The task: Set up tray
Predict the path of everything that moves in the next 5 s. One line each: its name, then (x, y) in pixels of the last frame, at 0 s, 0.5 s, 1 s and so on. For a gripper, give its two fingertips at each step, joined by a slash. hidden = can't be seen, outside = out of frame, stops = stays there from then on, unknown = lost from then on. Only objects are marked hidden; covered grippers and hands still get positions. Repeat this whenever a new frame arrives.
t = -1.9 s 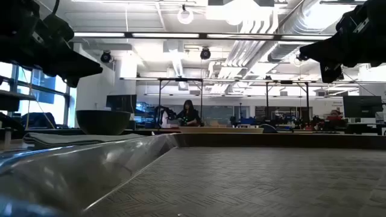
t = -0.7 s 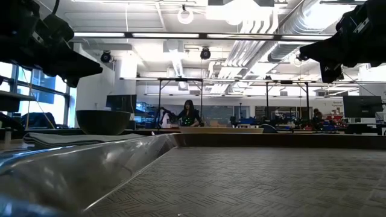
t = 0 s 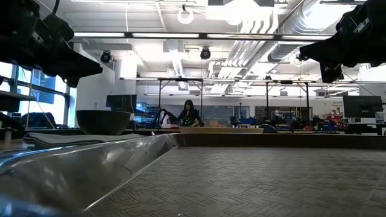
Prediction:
folded gray cloth napkin: (83, 140) (83, 140) (83, 140) (83, 140) (83, 140) (83, 140) (83, 140) (84, 140) (87, 140) (90, 139) (104, 134)
robot's left gripper: (102, 72)/(99, 68) (103, 69)/(100, 65) (103, 5)/outside outside (117, 37)/(121, 34) (112, 96)/(133, 89) (93, 136)/(118, 131) (98, 149)/(115, 143) (102, 155)/(118, 150) (110, 155)/(111, 154) (116, 131)/(117, 131)
robot's right gripper: (299, 52)/(299, 52) (299, 52)/(299, 52) (299, 52)/(299, 52) (299, 52)/(299, 52) (299, 50)/(299, 50) (299, 47)/(299, 47) (300, 46)/(300, 46) (301, 45)/(301, 45) (300, 46)/(300, 46) (300, 46)/(300, 46) (300, 41)/(300, 41)

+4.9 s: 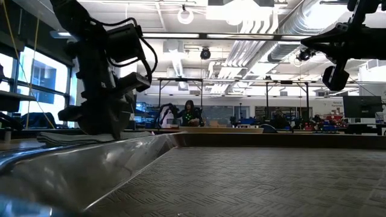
folded gray cloth napkin: (93, 139) (146, 114) (200, 88) (253, 63) (274, 154) (262, 152) (257, 152) (253, 152) (242, 153) (212, 152) (192, 149)
brown textured tray: (265, 164) (265, 164) (265, 164) (265, 164) (253, 164) (232, 163) (232, 163) (232, 163) (231, 162) (230, 160) (229, 159)
robot's left gripper: (117, 140)/(117, 139) (134, 77)/(135, 76) (163, 22)/(163, 21) (231, 3)/(232, 1) (262, 118)/(265, 115) (233, 111)/(241, 104) (173, 111)/(179, 108) (248, 42)/(252, 36) (250, 133)/(255, 128) (163, 137)/(164, 137) (236, 85)/(240, 81)
robot's right gripper: (300, 43)/(300, 43) (303, 22)/(303, 22) (303, 20)/(303, 20) (306, 13)/(306, 14) (311, 8)/(311, 8) (314, 11)/(314, 11) (312, 25)/(312, 25) (312, 19)/(312, 19) outside (294, 0)/(294, 0) (309, 9)/(309, 9)

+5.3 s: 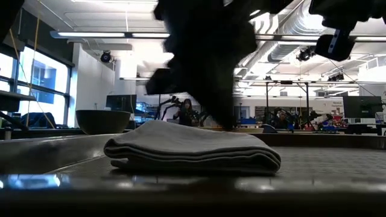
folded gray cloth napkin: (192, 149) (203, 153) (248, 158) (213, 150) (213, 150) (213, 150) (212, 150) (208, 142) (217, 104) (227, 65) (220, 29)
robot's left gripper: (225, 131)/(232, 128) (196, 168)/(204, 165) (198, 140)/(204, 137) (214, 86)/(217, 84) (182, 6)/(183, 4) outside outside outside outside outside outside
robot's right gripper: (314, 14)/(314, 14) (317, 22)/(317, 22) (323, 30)/(323, 30) (348, 32)/(347, 37) (263, 69)/(271, 88) (231, 118)/(242, 130) (225, 133)/(244, 148) (217, 129)/(227, 138) (198, 79)/(198, 79) outside outside

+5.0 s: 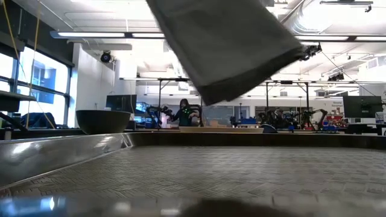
folded gray cloth napkin: (220, 29) (216, 24) (216, 29) (232, 29) (214, 31) (201, 34) (184, 28) hidden (193, 108) (191, 130) (184, 145)
robot's left gripper: outside outside outside outside outside outside outside outside (132, 44)/(131, 41) (171, 107)/(170, 106) (162, 117)/(160, 115)

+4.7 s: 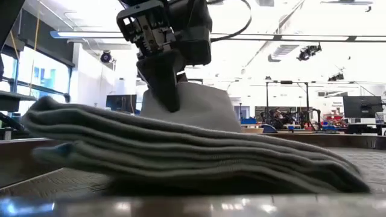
folded gray cloth napkin: (190, 145) (181, 146) (171, 147) (166, 148) (166, 149) (164, 152) (159, 160) (148, 165) (138, 169) (148, 169) (148, 169)
robot's left gripper: (173, 112)/(171, 109) (161, 124)/(158, 121) (166, 129)/(162, 126) (172, 124)/(161, 114) (187, 86)/(183, 68) (172, 90)/(162, 71) (149, 123)/(129, 107) (127, 182)/(96, 185) (106, 173)/(52, 165) (113, 170)/(61, 157) (124, 83)/(84, 32)

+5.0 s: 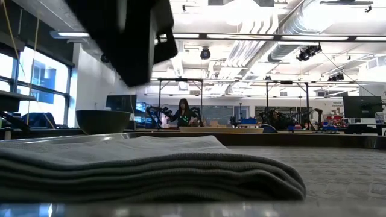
pale utensil: hidden hidden hidden hidden hidden hidden hidden hidden hidden (62, 52) (80, 75)
robot's left gripper: (124, 83)/(84, 32) (68, 63)/(69, 50) outside/(1, 81) outside outside outside outside outside (31, 92)/(38, 89) (84, 71)/(91, 66) (117, 93)/(124, 90)

